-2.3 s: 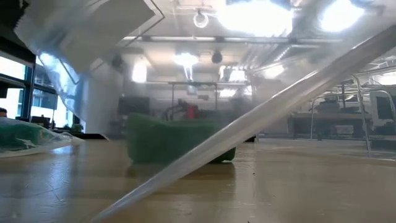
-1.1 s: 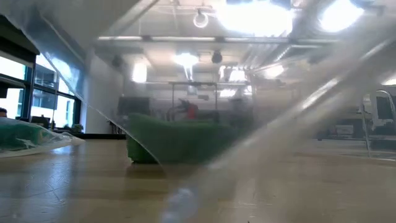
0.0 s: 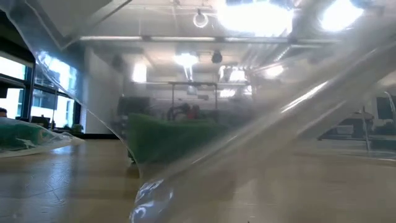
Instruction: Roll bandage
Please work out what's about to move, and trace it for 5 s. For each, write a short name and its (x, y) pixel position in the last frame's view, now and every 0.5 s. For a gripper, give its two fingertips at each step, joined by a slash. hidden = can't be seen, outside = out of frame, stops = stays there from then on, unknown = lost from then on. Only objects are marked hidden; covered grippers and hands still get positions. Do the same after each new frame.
clear zipper bag: (201, 90) (204, 93) (218, 73) (174, 47) (151, 57) (163, 76) (159, 68) (169, 70) (165, 70) (150, 69) (141, 70)
robot's left gripper: outside outside outside outside (91, 75)/(91, 75) (129, 69)/(129, 69) (176, 25)/(176, 25) (154, 30)/(154, 30) (144, 41)/(144, 41) (159, 38)/(159, 38) (164, 41)/(164, 41)
robot's right gripper: outside outside outside outside outside outside (208, 50)/(194, 41) (197, 16)/(187, 11) (162, 2)/(164, 10) (179, 48)/(176, 42) (187, 60)/(177, 39)

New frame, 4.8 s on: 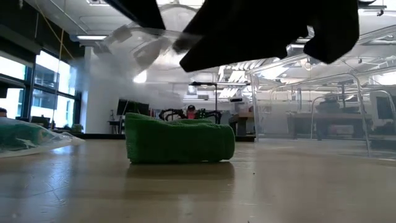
green bandage roll: (179, 141) (183, 139) (191, 146) (191, 146) (184, 147) (191, 117) (207, 67) (224, 17) (236, 4) (226, 3) (230, 6)
clear zipper bag: (139, 68) (145, 74) (139, 84) (104, 88) (85, 86) (101, 84) (136, 84) (170, 84) (184, 84) stops
robot's left gripper: (167, 35)/(167, 35) (180, 29)/(180, 29) (152, 48)/(152, 48) (94, 57)/(94, 57) (83, 54)/(83, 54) (86, 51)/(86, 51) (138, 58)/(138, 58) (151, 50)/(151, 50) (168, 53)/(168, 53) (175, 47)/(175, 47) (173, 45)/(173, 45)
robot's right gripper: (183, 62)/(175, 47) (194, 102)/(170, 84) (162, 48)/(161, 35) (224, 77)/(198, 74) (234, 165)/(215, 155) (234, 110)/(229, 110) outside (259, 29)/(257, 29) (257, 10)/(254, 10) (261, 7)/(259, 7) (258, 12)/(256, 12)

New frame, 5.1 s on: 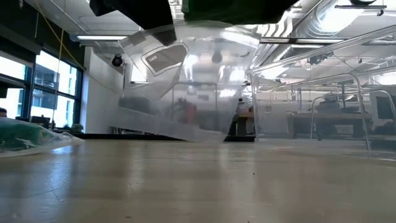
green bandage roll: (232, 6) (235, 9) (229, 24) (206, 30) (187, 42) (178, 84) (166, 74) (169, 71) (176, 84) (186, 66) (193, 33)
clear zipper bag: (186, 81) (187, 81) (166, 65) (170, 31) (152, 34) (155, 77) (152, 69) (147, 68) (160, 74) (153, 59) (162, 33)
robot's left gripper: (174, 45)/(174, 45) (183, 42)/(183, 42) (191, 23)/(191, 23) (209, 5)/(209, 5) (208, 6)/(208, 6) (149, 34)/(149, 34) (138, 20)/(138, 20) (143, 9)/(143, 9) outside outside outside
robot's right gripper: (264, 17)/(262, 16) (269, 21)/(267, 20) (260, 39)/(259, 37) (237, 46)/(237, 46) (218, 45)/(223, 50) outside outside outside (206, 24)/(206, 24) outside outside

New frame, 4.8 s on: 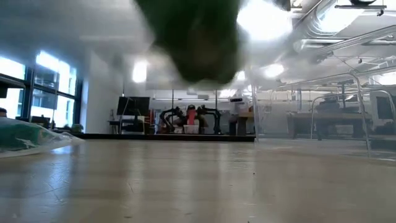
green bandage roll: (194, 28) (193, 40) (183, 36) (159, 38) (114, 49) (107, 59) (135, 61) (82, 53) (166, 56) (118, 58) (55, 29)
clear zipper bag: (161, 28) (164, 40) (160, 36) (146, 38) (116, 48) (116, 57) (144, 60) (111, 53) (158, 55) (140, 63) (66, 33)

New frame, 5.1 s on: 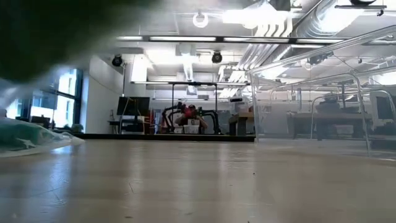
green bandage roll: (43, 22) (58, 36) (72, 51) (87, 65) (86, 55) (85, 44) (84, 34) (84, 36) (62, 12) hidden hidden
clear zipper bag: (49, 25) (71, 40) (93, 56) (114, 71) (112, 65) (110, 59) (108, 53) (108, 53) (93, 34) (145, 5) hidden

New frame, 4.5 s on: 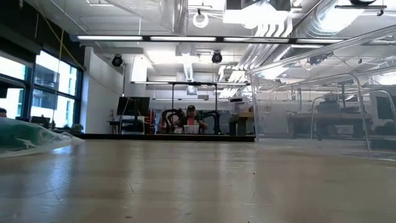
green bandage roll: hidden hidden hidden hidden hidden hidden (295, 50) (306, 86) (316, 121) stops
clear zipper bag: (145, 5) hidden hidden hidden hidden hidden (292, 36) (296, 73) (300, 110) stops
plastic-wrapped teal bandage: (25, 138) (25, 138) (25, 138) (25, 138) (25, 138) (25, 138) (25, 138) (25, 138) (25, 138) (31, 137) (38, 136)
robot's left gripper: outside outside outside outside outside outside outside outside outside (19, 1)/outside (7, 143)/(18, 149)
robot's right gripper: outside outside outside outside outside outside (310, 15)/(310, 15) (319, 54)/(319, 54) (303, 65)/(292, 59) outside outside

